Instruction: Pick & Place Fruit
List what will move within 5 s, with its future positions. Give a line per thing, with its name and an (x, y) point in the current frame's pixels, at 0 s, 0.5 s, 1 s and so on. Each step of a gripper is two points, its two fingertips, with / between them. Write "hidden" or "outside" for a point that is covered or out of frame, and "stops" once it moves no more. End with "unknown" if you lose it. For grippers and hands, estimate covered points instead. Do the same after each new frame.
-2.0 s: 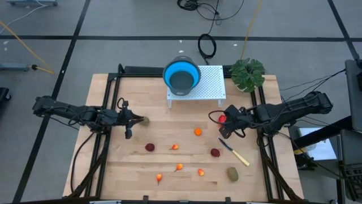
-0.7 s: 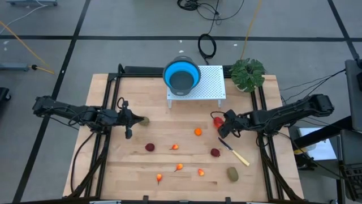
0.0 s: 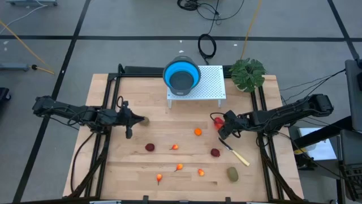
red-orange mango: (220, 125) (207, 124) (201, 113) (202, 109) (203, 107) (203, 107) (202, 109) stops
robot's left gripper: (145, 118)/(145, 119) (146, 118)/(146, 120) (146, 113)/(147, 121) (151, 105)/(153, 117) (166, 104)/(169, 117) (181, 100)/(185, 114) (193, 101)/(196, 116) (202, 104)/(204, 119) (204, 105)/(206, 119) (204, 107)/(205, 116) (203, 101)/(206, 109)
robot's right gripper: (219, 130)/(224, 126) (205, 127)/(208, 123) (200, 117)/(202, 112) (201, 113)/(203, 107) (202, 111)/(204, 104) (202, 112)/(204, 104) (201, 115)/(203, 107) (202, 119)/(202, 110) (201, 119)/(201, 111) (201, 122)/(201, 113) (205, 129)/(204, 119)

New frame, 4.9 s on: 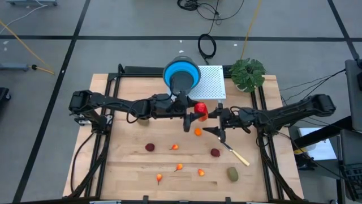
red-orange mango: (201, 112) (203, 107) (202, 103) (198, 98) (196, 97) (195, 98) (193, 99) (189, 95) (180, 87) (180, 88) (180, 86)
robot's left gripper: (203, 103)/(205, 112) (204, 98)/(206, 105) (203, 96)/(204, 98) (199, 91)/(200, 89) (198, 91)/(198, 88) (198, 91)/(198, 90) (196, 92)/(196, 96) (193, 88)/(194, 99) (183, 82)/(186, 91) (182, 84)/(186, 93) (181, 79)/(187, 89)
robot's right gripper: (203, 129)/(202, 118) (212, 129)/(212, 121) (218, 126)/(218, 124) (225, 124)/(225, 124) (228, 121)/(228, 121) (229, 122)/(229, 122) (234, 123)/(234, 123) (236, 122)/(236, 122) (236, 122)/(236, 122) (236, 122)/(236, 122) (233, 125)/(233, 125)

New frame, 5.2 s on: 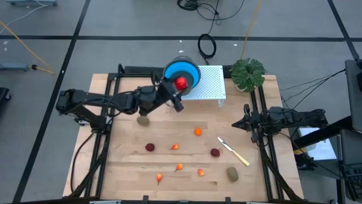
red-orange mango: (181, 83) (189, 85) (183, 92) (181, 96) (178, 99) (186, 86) (183, 72) (178, 69) (179, 66) (183, 70) hidden
robot's left gripper: (181, 76)/(188, 85) (191, 77)/(193, 85) (187, 85)/(180, 93) (167, 96)/(156, 107) (165, 97)/(153, 109) (193, 76)/(193, 85) (182, 63)/(187, 71) (178, 63)/(183, 71) (179, 58)/(184, 66) (184, 64)/(188, 72) (182, 68)/(185, 77)

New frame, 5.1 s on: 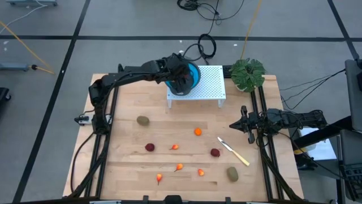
robot's left gripper: (181, 69)/(184, 77) (182, 69)/(185, 78) (182, 69)/(185, 78) (180, 63)/(184, 75) (176, 68)/(182, 77) (167, 85)/(171, 90) (157, 98)/(158, 99) (153, 114)/(153, 114) (149, 125)/(149, 125) (140, 126)/(140, 126) (138, 122)/(138, 123)

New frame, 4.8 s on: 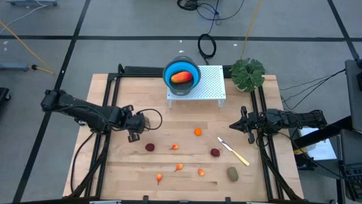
robot's left gripper: (138, 124)/(138, 124) (144, 122)/(144, 123) (145, 114)/(145, 115) (142, 112)/(141, 119) (143, 113)/(142, 123) (143, 115)/(142, 125) (144, 117)/(143, 126) (144, 117)/(144, 123) (146, 113)/(145, 120) (151, 116)/(150, 124) (179, 128)/(179, 135)

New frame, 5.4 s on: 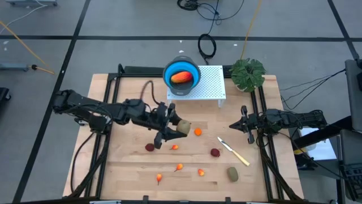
brown kiwi: (183, 127) (176, 116) (173, 106) (176, 112) (176, 106) (177, 89) (176, 77) (179, 71) hidden hidden hidden
robot's left gripper: (190, 125)/(188, 134) (184, 112)/(180, 120) (180, 102)/(177, 103) (182, 108)/(184, 115) (180, 104)/(184, 113) (178, 81)/(184, 89) (178, 69)/(183, 77) (179, 65)/(183, 73) (183, 71)/(185, 79) (179, 76)/(182, 84) (178, 77)/(181, 84)

